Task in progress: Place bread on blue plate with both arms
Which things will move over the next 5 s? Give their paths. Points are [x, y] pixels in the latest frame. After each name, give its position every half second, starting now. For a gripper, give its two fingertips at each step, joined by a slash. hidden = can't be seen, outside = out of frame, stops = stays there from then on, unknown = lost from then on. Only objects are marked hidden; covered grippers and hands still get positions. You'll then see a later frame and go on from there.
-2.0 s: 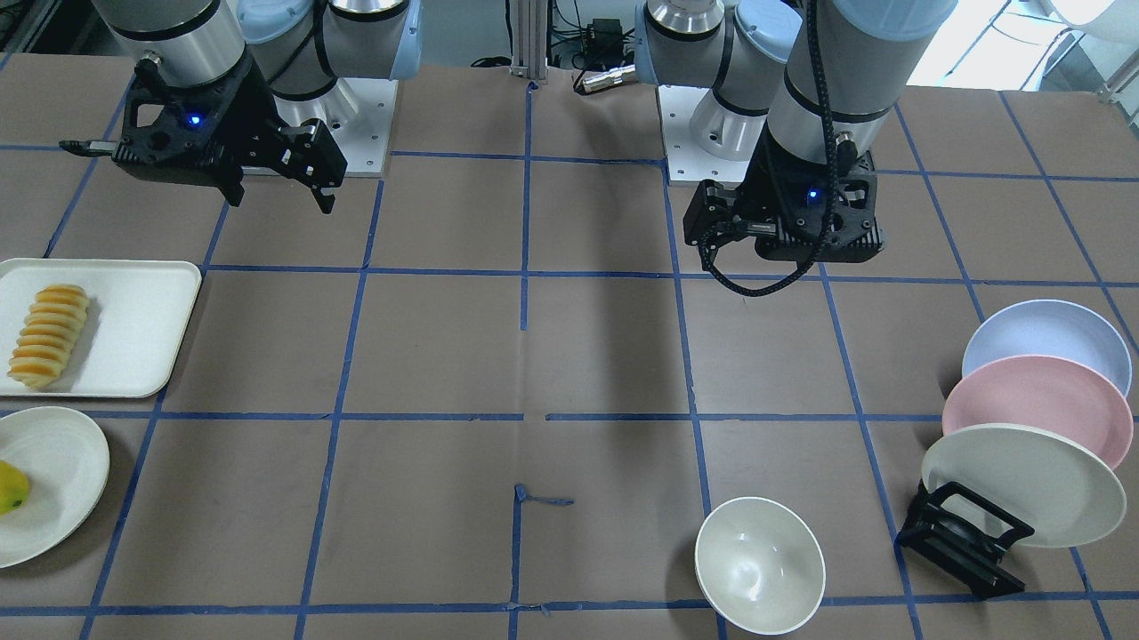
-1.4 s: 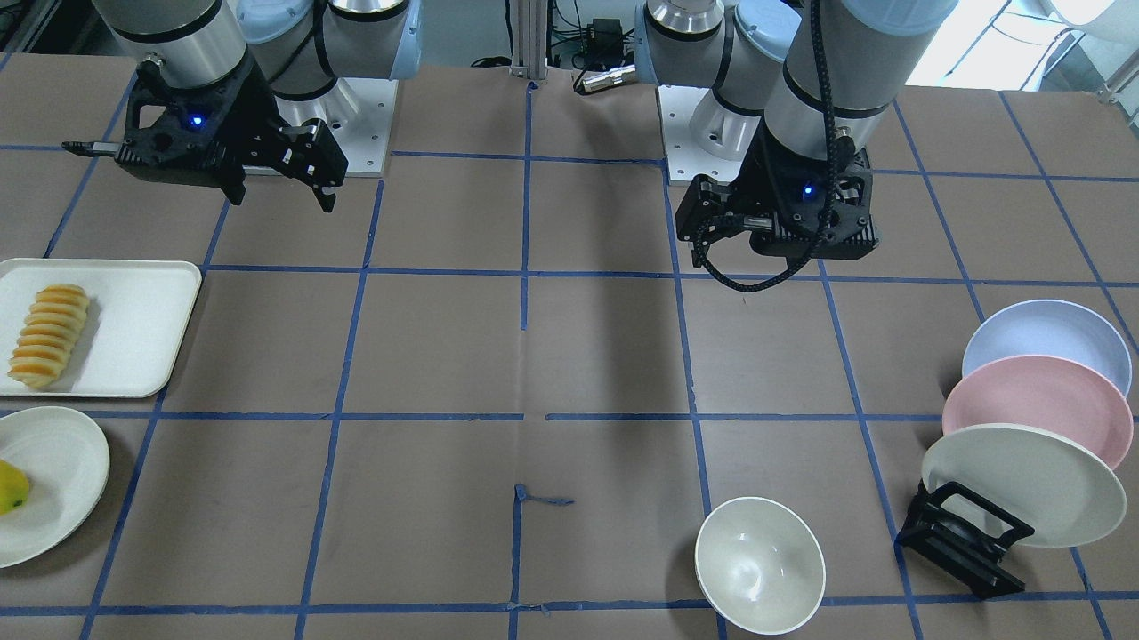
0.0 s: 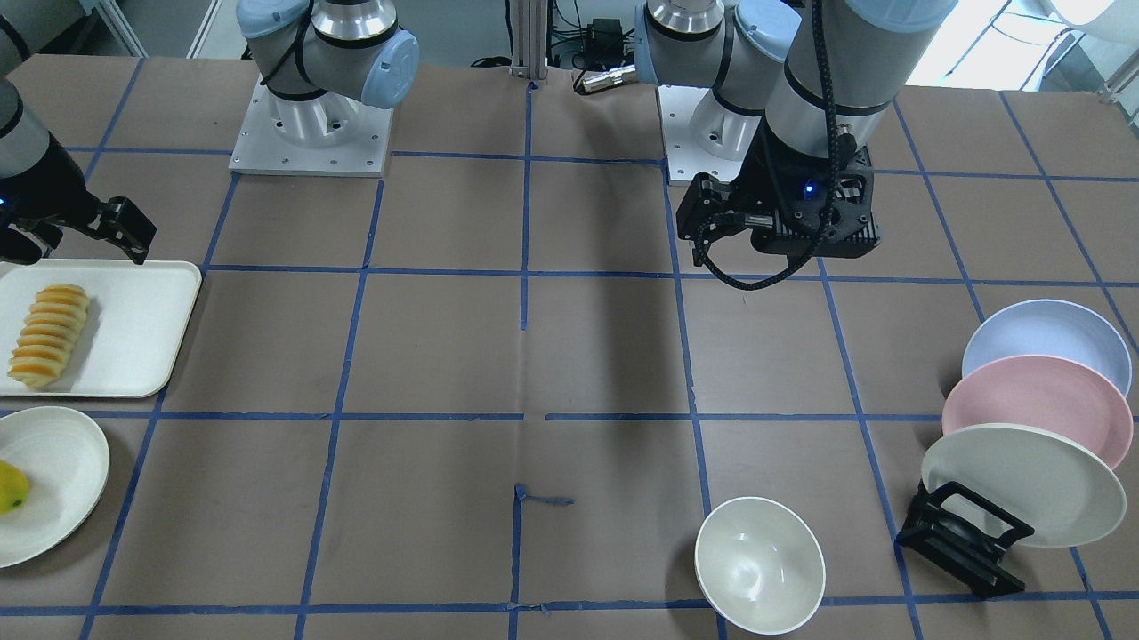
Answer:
ridged yellow bread: [50, 334] [50, 334] [50, 334] [50, 334] [50, 334] [49, 333] [45, 326] [70, 292] [107, 259] [171, 249] [234, 238]
robot's left gripper: [787, 264]/[701, 260] [786, 264]/[700, 260] [786, 263]/[700, 259] [786, 263]/[700, 259] [786, 263]/[700, 259] [786, 263]/[700, 259] [787, 263]/[701, 259] [835, 275]/[749, 276] [1018, 276]/[946, 295] outside/[1117, 303] outside/[1120, 333]
robot's right gripper: [140, 258]/[60, 244] [93, 288]/[15, 282] [63, 322]/outside [72, 334]/[6, 334] [86, 340]/[23, 341] [87, 342]/[32, 342] [62, 336]/[48, 336] [64, 302]/[50, 302] [123, 269]/[112, 268] [179, 255]/[167, 254] [241, 251]/[230, 250]

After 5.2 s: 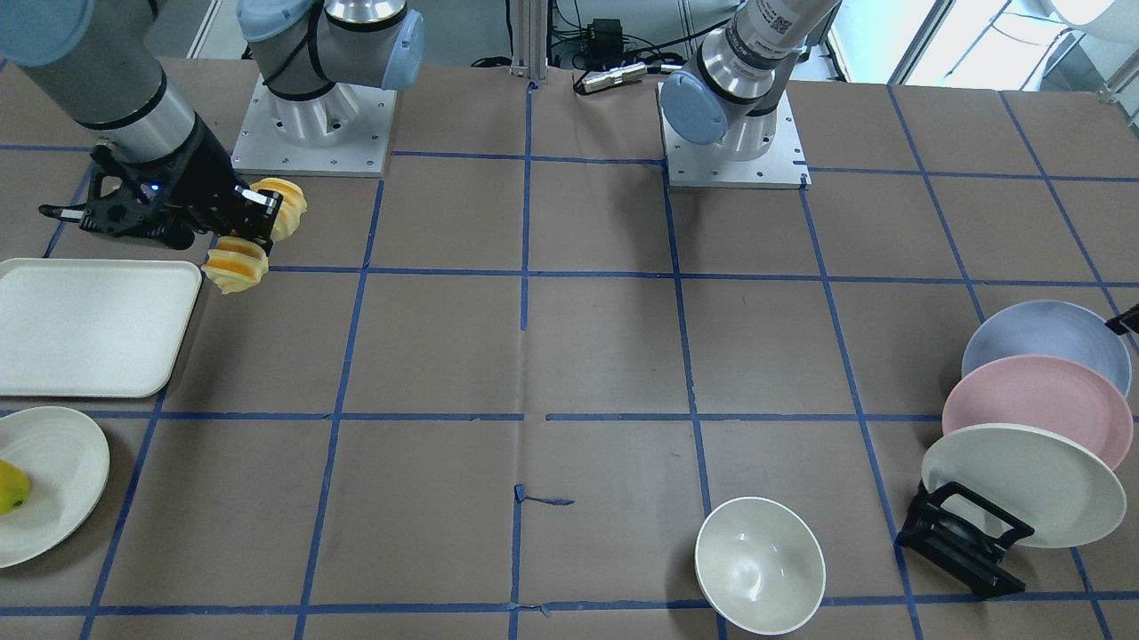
ridged yellow bread: [254, 235] [283, 235] [294, 235] [296, 237] [296, 237] [297, 238] [296, 240] [294, 244] [293, 248] [294, 257] [333, 286]
blue plate: [1046, 352] [1046, 352] [1049, 352] [1050, 341] [1040, 288] [1031, 235] [957, 233] [797, 300] [637, 367] [545, 409] [516, 424]
robot's left gripper: outside/[1117, 329] [1131, 305]/[1097, 341] [1106, 325]/[1099, 332] [1113, 322]/[1113, 322] outside outside [1031, 160]/[1031, 160] [859, 246]/[859, 246] [687, 358]/[687, 358] [610, 412]/[610, 412] [580, 419]/[579, 419]
robot's right gripper: [265, 250]/[253, 249] [302, 248]/[290, 247] [306, 248]/[294, 247] [306, 249]/[295, 247] [306, 249]/[295, 248] [307, 250]/[295, 248] [308, 252]/[297, 251] [305, 256]/[293, 254] [303, 264]/[292, 262] [303, 272]/[291, 270] [334, 295]/[322, 294]

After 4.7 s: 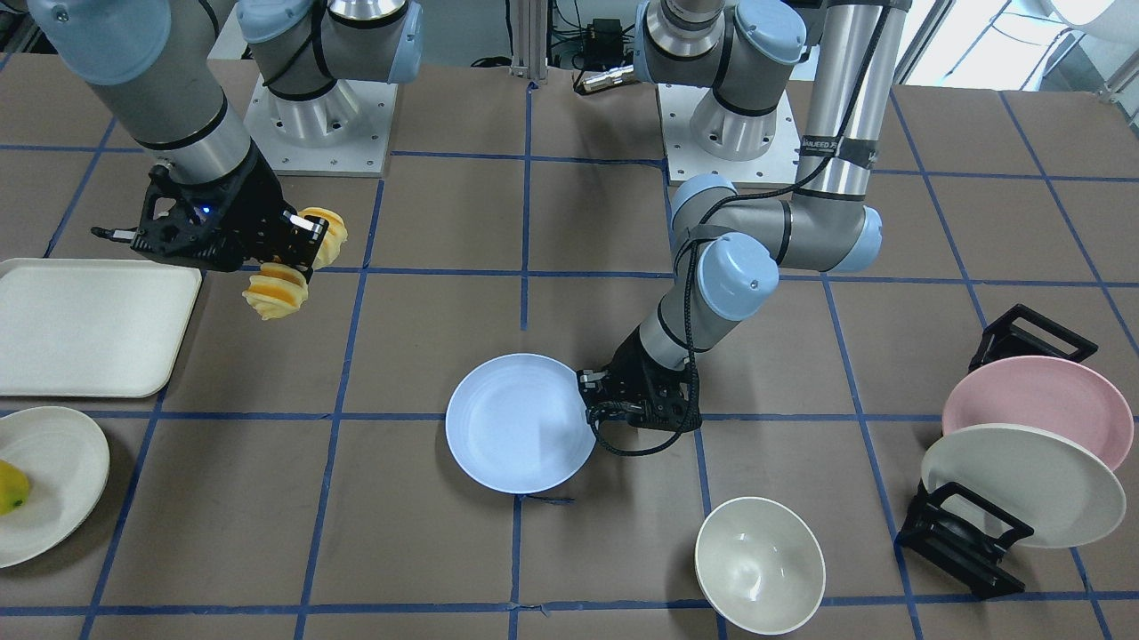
ridged yellow bread: [295, 263] [367, 306] [437, 354] [506, 404] [517, 409] [524, 411] stops
robot's left gripper: [591, 419]/[591, 419] [592, 417]/[576, 416] [669, 372]/[599, 365] [724, 288]/[641, 275] [787, 257]/[699, 253] [806, 256]/[718, 254] [809, 256]/[721, 254] [809, 255]/[721, 253] [803, 259]/[716, 256] stops
robot's right gripper: [309, 278]/[297, 276] [372, 315]/[360, 315] [448, 362]/[436, 362] [515, 403]/[504, 403] [521, 409]/[511, 409] [524, 414]/[508, 414] [544, 411]/[486, 413] [511, 403]/[443, 402] [435, 331]/[357, 327] [383, 246]/[298, 241] [338, 228]/[253, 220]

